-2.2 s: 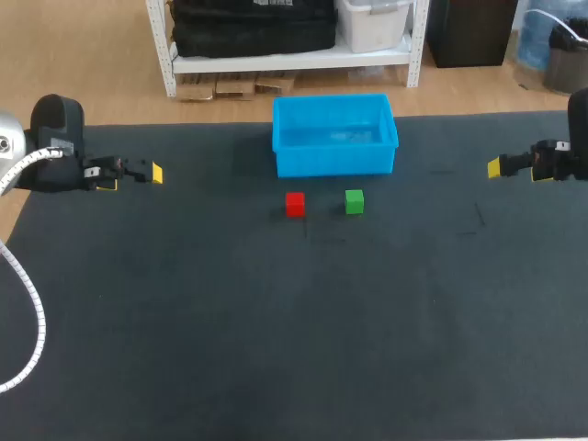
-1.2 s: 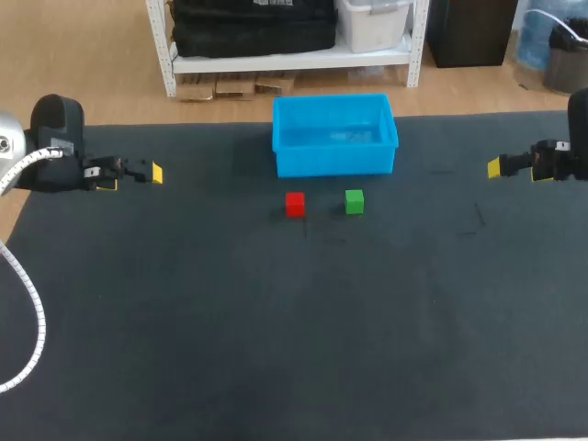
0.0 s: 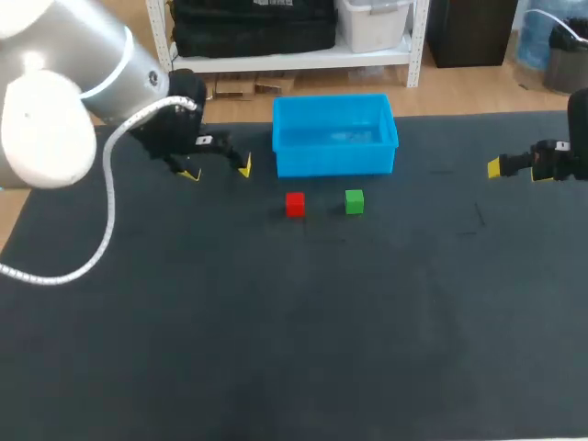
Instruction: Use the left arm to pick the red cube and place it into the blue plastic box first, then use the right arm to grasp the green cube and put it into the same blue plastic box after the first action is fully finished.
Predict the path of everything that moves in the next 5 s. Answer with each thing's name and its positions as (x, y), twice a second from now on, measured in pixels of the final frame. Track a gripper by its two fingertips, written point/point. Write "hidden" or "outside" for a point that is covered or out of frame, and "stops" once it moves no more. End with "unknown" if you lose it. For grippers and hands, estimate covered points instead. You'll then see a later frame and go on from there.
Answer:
robot's left gripper: (196, 176)/(243, 173) (198, 173)/(245, 171) (208, 177)/(258, 172) (229, 185)/(279, 181) (237, 193)/(286, 189) (242, 199)/(290, 196) (247, 200)/(289, 198) (248, 201)/(295, 198) (249, 194)/(296, 192) (255, 198)/(302, 197) (261, 202)/(308, 200)

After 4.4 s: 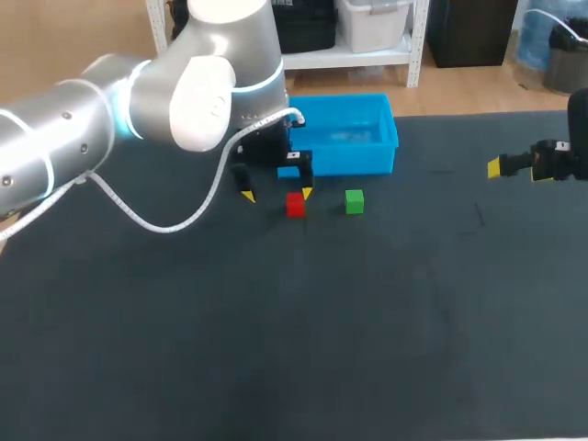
red cube: (295, 205) (295, 205) (295, 205) (295, 205) (295, 205) (295, 198) (291, 173) (275, 147) (261, 141) (252, 135) (244, 128)
robot's left gripper: (253, 198)/(300, 196) (261, 200)/(307, 199) (264, 205)/(311, 204) (268, 206)/(311, 205) (280, 208)/(302, 208) (286, 204)/(302, 205) (284, 176)/(301, 177) (266, 148)/(283, 149) (256, 143)/(272, 145) (246, 132)/(259, 136) (239, 123)/(252, 127)

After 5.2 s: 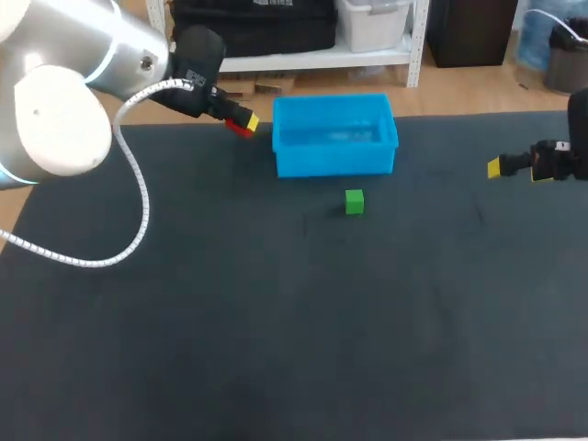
red cube: (241, 126) (260, 118) (284, 104) (299, 111) (299, 130) (299, 150) (293, 153) stops
robot's left gripper: (239, 121)/(252, 125) (260, 114)/(272, 119) (284, 102)/(296, 106) (297, 110)/(309, 113) (304, 122)/(315, 125) (302, 125)/(320, 130) (293, 107)/(327, 117) (264, 91)/(300, 100) (218, 103)/(257, 111) (171, 136)/(212, 145) (148, 169)/(189, 179)

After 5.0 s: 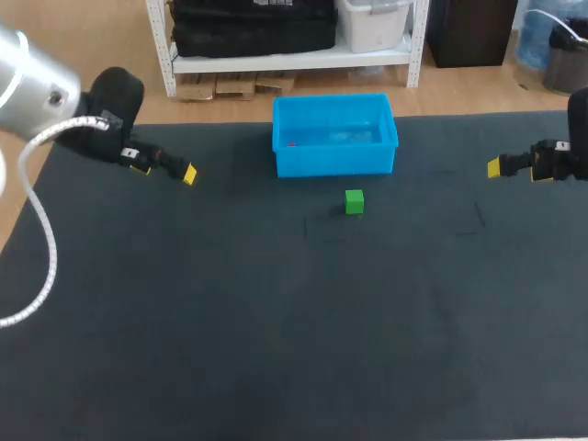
robot's left gripper: (148, 169)/(189, 179) (155, 160)/(192, 171) stops
robot's right gripper: (490, 174)/(531, 177) (490, 174)/(531, 177) (472, 168)/(514, 167) (396, 164)/(443, 157) (384, 163)/(432, 154) (379, 167)/(428, 160) (352, 177)/(400, 170) (340, 187)/(388, 181) (336, 195)/(383, 190) (337, 200)/(383, 195) (336, 204)/(381, 198)

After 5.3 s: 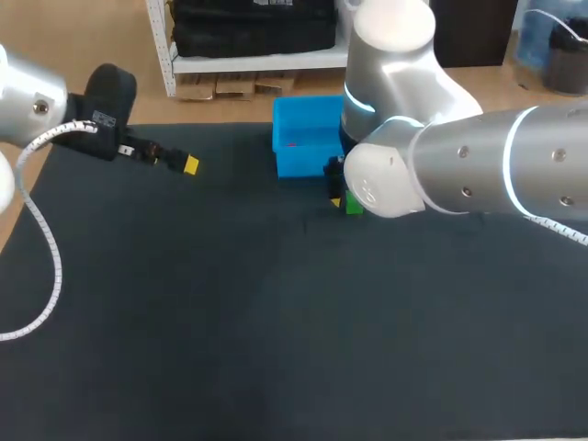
green cube: (355, 202) (359, 201) (359, 174) (359, 147) (361, 125) (368, 119) (368, 115) (362, 106) (356, 109) (349, 114) (345, 118)
robot's right gripper: (339, 204)/(379, 199) (350, 207)/(366, 205) (348, 193)/(364, 192) (349, 148)/(365, 146) (347, 125)/(364, 124) (356, 121)/(373, 120) (357, 119)/(374, 118) (352, 109)/(367, 109) (340, 106)/(355, 106) (336, 117)/(350, 117) (336, 126)/(350, 126)

